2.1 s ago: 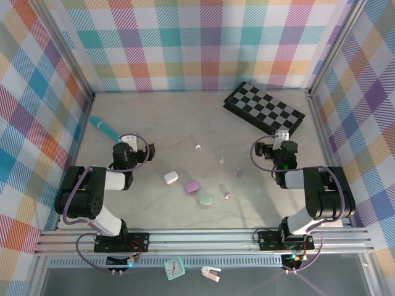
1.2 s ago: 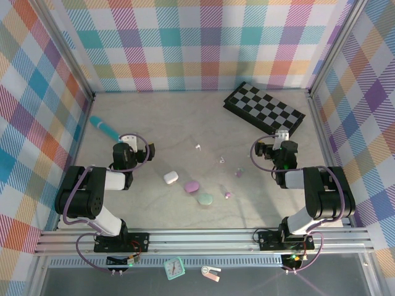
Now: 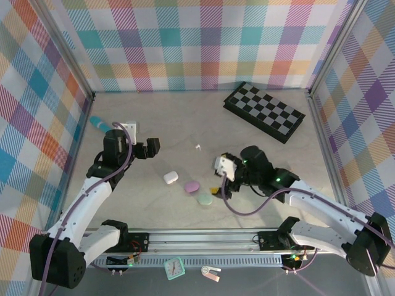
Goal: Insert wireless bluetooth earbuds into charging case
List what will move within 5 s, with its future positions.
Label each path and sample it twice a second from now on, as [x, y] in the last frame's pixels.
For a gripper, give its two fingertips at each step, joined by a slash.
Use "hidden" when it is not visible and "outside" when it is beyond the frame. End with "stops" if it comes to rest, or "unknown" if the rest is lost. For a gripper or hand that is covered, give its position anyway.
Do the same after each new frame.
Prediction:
mint green charging case: [205, 199] [205, 199] [205, 199] [205, 198] [203, 188] [209, 171] [204, 168] [200, 165] [197, 163] stops
robot's left gripper: [134, 138]/[156, 140] [134, 143]/[156, 145] [134, 144]/[156, 146] [134, 144]/[156, 146] [145, 140]/[164, 149] [182, 162]/[187, 184] [197, 161]/[197, 180] [198, 159]/[199, 176] [199, 160]/[199, 173] stops
robot's right gripper: [212, 184]/[220, 160] [213, 203]/[214, 184] [209, 203]/[208, 190] [209, 201]/[209, 193] [208, 186]/[208, 178] [213, 174]/[214, 166] [204, 171]/[204, 163] [202, 166]/[202, 159] [203, 165]/[203, 158] [203, 165]/[204, 157] [205, 166]/[206, 153]

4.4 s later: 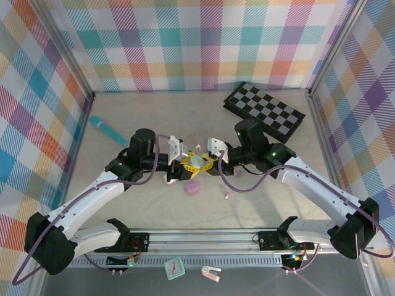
robot's left gripper: [198, 161]/[199, 170] [199, 162]/[199, 171] [199, 163]/[199, 172] [199, 163]/[199, 172] [200, 163]/[200, 171] [201, 158]/[202, 167] [202, 158]/[202, 166] [202, 158]/[202, 166] [202, 160]/[202, 168] [203, 161]/[202, 169] [202, 152]/[203, 169]
robot's right gripper: [203, 165]/[204, 157] [204, 166]/[205, 153] [208, 161]/[210, 147] [209, 153]/[215, 138] [209, 156]/[216, 138] [208, 155]/[214, 139] [204, 164]/[209, 143] [207, 155]/[213, 139] [207, 149]/[212, 138] [206, 150]/[206, 149] [207, 143]/[207, 141]

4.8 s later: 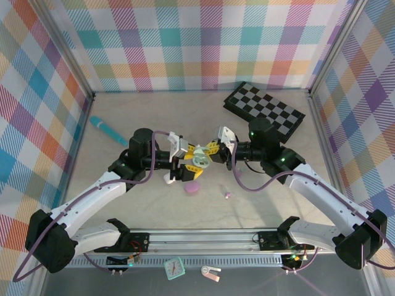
mint green charging case: [201, 158] [200, 157] [200, 156] [199, 155] [199, 155] [199, 153] stops
robot's left gripper: [202, 156]/[203, 171] [202, 153]/[203, 169] [202, 155]/[203, 166] [202, 155]/[203, 165] [202, 155]/[203, 164] [201, 154]/[203, 163] stops
robot's right gripper: [206, 148]/[207, 147] [206, 142]/[207, 141] [205, 146]/[205, 144] [205, 145]/[206, 144] [204, 148]/[207, 140] [213, 150]/[220, 132] [248, 123]/[263, 118] [249, 142]/[261, 145] [249, 142]/[257, 146] [247, 146]/[254, 150] [246, 147]/[253, 151]

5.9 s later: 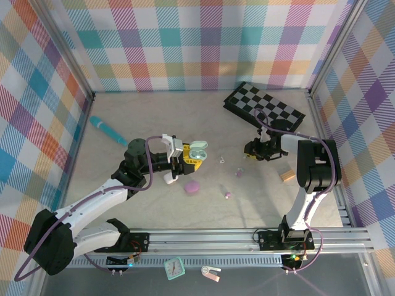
robot's right gripper: [246, 152]/[250, 154] [245, 153]/[250, 155] [245, 153]/[248, 154] [244, 153]/[248, 154] [244, 152]/[247, 154] [243, 152]/[246, 154] [243, 152]/[247, 153] [243, 153]/[246, 154] [245, 154]/[247, 155] [248, 150]/[251, 151] [237, 146]/[240, 146]

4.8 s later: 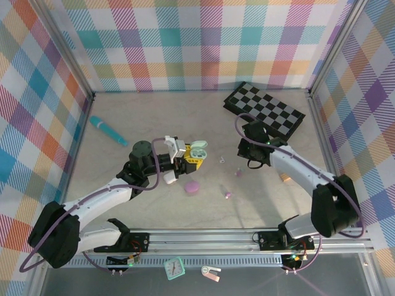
mint green earbud: hidden hidden [212, 153] [207, 154] [206, 154] [205, 153] [204, 153] stops
robot's right gripper: [245, 147]/[248, 148] [227, 144]/[230, 143] [215, 149]/[216, 147] [209, 149]/[210, 148] [207, 152]/[209, 149] [207, 152]/[211, 147] [221, 153]/[229, 145] [245, 150]/[253, 152] [239, 161]/[246, 167] stops

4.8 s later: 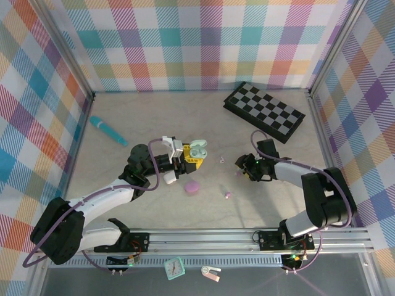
mint green charging case: [198, 149] [197, 150] [197, 150] [194, 147] [188, 141] [188, 141] [188, 141] [195, 141] [200, 141] [202, 140] [203, 140]
mint green earbud: [202, 152] [201, 153] [201, 153] [199, 149] [193, 143] [193, 143] [193, 143] [199, 143] [204, 143] hidden hidden
mint green earbud: [240, 170] [239, 168] [239, 167] [239, 167] [239, 167] [238, 167] [238, 166] [225, 152] [215, 141] hidden hidden
robot's left gripper: [200, 150]/[203, 158] [200, 150]/[202, 158] [200, 150]/[202, 158] [196, 146]/[199, 154] [189, 141]/[193, 148] [189, 141]/[193, 148] [189, 141]/[193, 149] [194, 143]/[198, 150] [204, 140]/[208, 147] [208, 140]/[212, 147] [207, 138]/[211, 145]
robot's right gripper: [239, 163]/[246, 170] [239, 163]/[244, 168] [238, 152]/[244, 156] [236, 151]/[245, 153] [237, 160]/[244, 160] [238, 161]/[243, 161] [238, 160]/[241, 160] [228, 140]/[231, 140] [210, 133]/[213, 133] [201, 133]/[204, 133] [202, 133]/[204, 132]

